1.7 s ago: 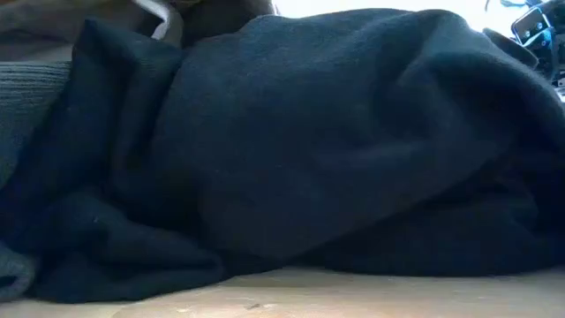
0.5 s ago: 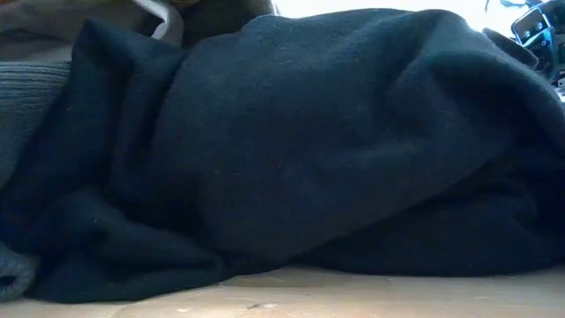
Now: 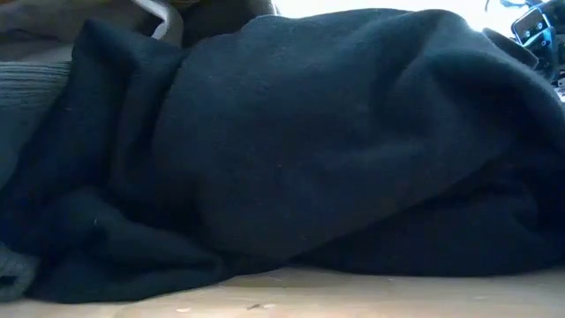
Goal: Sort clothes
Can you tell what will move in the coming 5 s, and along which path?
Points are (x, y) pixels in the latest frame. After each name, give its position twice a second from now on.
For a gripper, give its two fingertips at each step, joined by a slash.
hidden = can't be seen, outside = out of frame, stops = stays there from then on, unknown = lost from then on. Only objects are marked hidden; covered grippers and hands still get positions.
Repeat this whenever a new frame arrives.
navy garment: (296, 157) (296, 157) (296, 157) (296, 157) (296, 157) (296, 157) (296, 157) (296, 157) (296, 157) (297, 161) (309, 167)
right gripper: (481, 75)/(484, 86) (462, 63)/(471, 73) (444, 50)/(458, 61) (433, 42)/(453, 52) (433, 41)/(460, 50) (433, 40)/(463, 49) outside outside outside (433, 77)/(469, 77) (433, 190)/(472, 190)

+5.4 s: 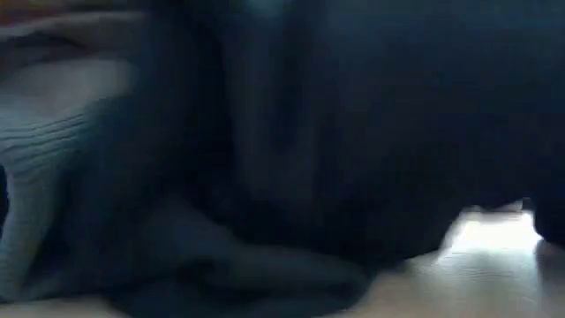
navy garment: (327, 128) (356, 102) (385, 76) (404, 67) hidden hidden hidden hidden hidden hidden hidden
dark gray-green hoodie: (207, 177) (207, 177) (207, 177) (207, 177) (207, 177) (207, 177) (207, 177) (207, 177) (216, 179) (227, 182) (238, 185)
right gripper: outside outside outside (406, 16)/(416, 16) (382, 73)/(407, 74) (362, 115)/(402, 117) outside outside outside outside (296, 75)/(309, 79)

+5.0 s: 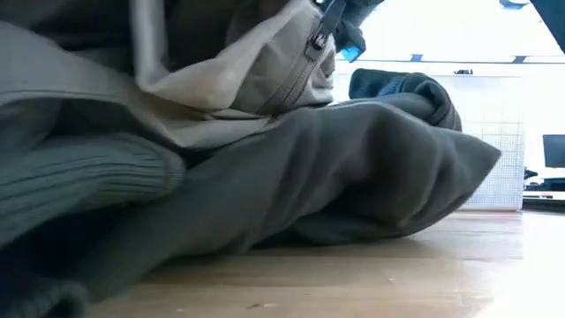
dark gray-green hoodie: (238, 185) (178, 154) (185, 170) (187, 173) (194, 185) (197, 182) (206, 182) (211, 177) (237, 148) (338, 134) (481, 137)
beige shorts: (154, 64) (109, 40) (102, 76) (101, 84) (98, 110) (102, 109) (103, 119) (97, 114) (68, 100) (108, 126) (207, 181)
right gripper: (296, 75)/(309, 79) (179, 52)/(195, 59) (172, 66)/(199, 78) outside (227, 164)/(253, 172) (250, 83)/(270, 102) (299, 135)/(318, 139) (303, 179)/(319, 182) outside outside outside

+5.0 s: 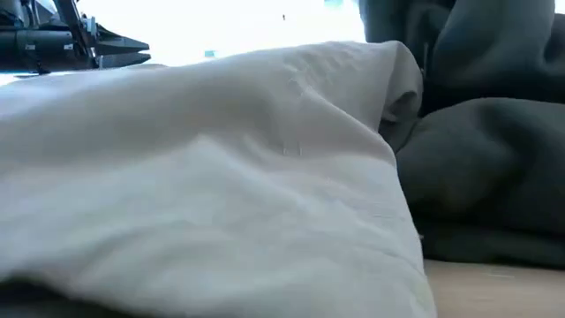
dark gray-green hoodie: (481, 137) (485, 138) (479, 145) (468, 159) (441, 151) (396, 106) (388, 91) (411, 111) (426, 121) (437, 124) (448, 127)
beige shorts: (207, 181) (206, 181) (195, 184) (166, 191) (136, 164) (100, 121) (102, 131) (133, 179) (147, 199) stops
black garment: hidden hidden hidden hidden hidden (353, 230) (374, 232) (410, 235) (424, 237) stops
right gripper: outside outside (459, 76)/(489, 76) (466, 153)/(515, 153) (452, 101)/(471, 101) outside outside outside outside outside outside

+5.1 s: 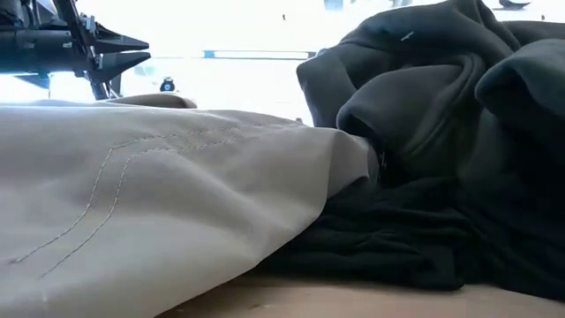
dark gray-green hoodie: (450, 128) (450, 128) (452, 136) (455, 148) (455, 157) (456, 149) (459, 146) stops
beige shorts: (150, 201) (150, 201) (156, 202) (165, 204) (164, 194) (139, 152) (168, 194) stops
black garment: (424, 238) (424, 238) (428, 236) (433, 232) (433, 206) (433, 110) hidden (375, 55) hidden hidden hidden
left gripper: (148, 45)/(151, 55) (150, 51)/(152, 61) (149, 54)/(151, 64) (148, 55)/(151, 65) (148, 58)/(151, 68) (148, 58)/(151, 68) (148, 59)/(151, 69) (149, 60)/(151, 70) (151, 62)/(152, 72) (152, 67)/(153, 76) (152, 75)/(153, 84)
right gripper: outside outside outside (406, 175)/(442, 183) (406, 221)/(428, 225) outside outside (368, 34)/(381, 35) (373, 87)/(402, 87) outside (175, 116)/(205, 123)

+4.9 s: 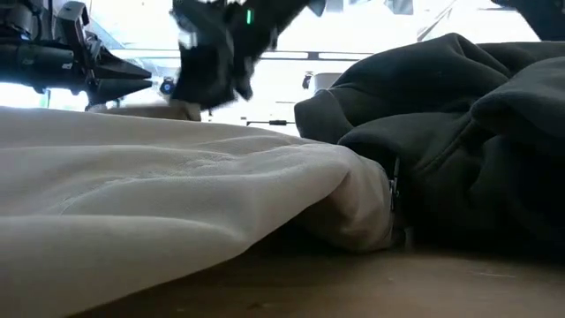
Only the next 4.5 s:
dark gray-green hoodie: (459, 146) (459, 146) (456, 146) hidden hidden hidden hidden (468, 159) stops
beige shorts: (168, 194) (168, 198) (149, 66) (206, 43) (315, 93) (401, 135) (395, 146) (290, 171) (229, 196) (237, 201)
pink garment: hidden hidden (99, 179) (99, 180) (99, 180) (103, 172) (121, 125) hidden (137, 75) (147, 80)
left gripper: (152, 75)/(153, 84) (152, 75)/(153, 84) (151, 74)/(152, 84) (135, 104)/(138, 111) (108, 153)/(114, 156) (87, 193)/(95, 193) outside outside outside outside
right gripper: (172, 102)/(205, 110) (185, 168)/(205, 175) outside outside outside outside outside outside (190, 133)/(207, 137) (216, 89)/(229, 95)

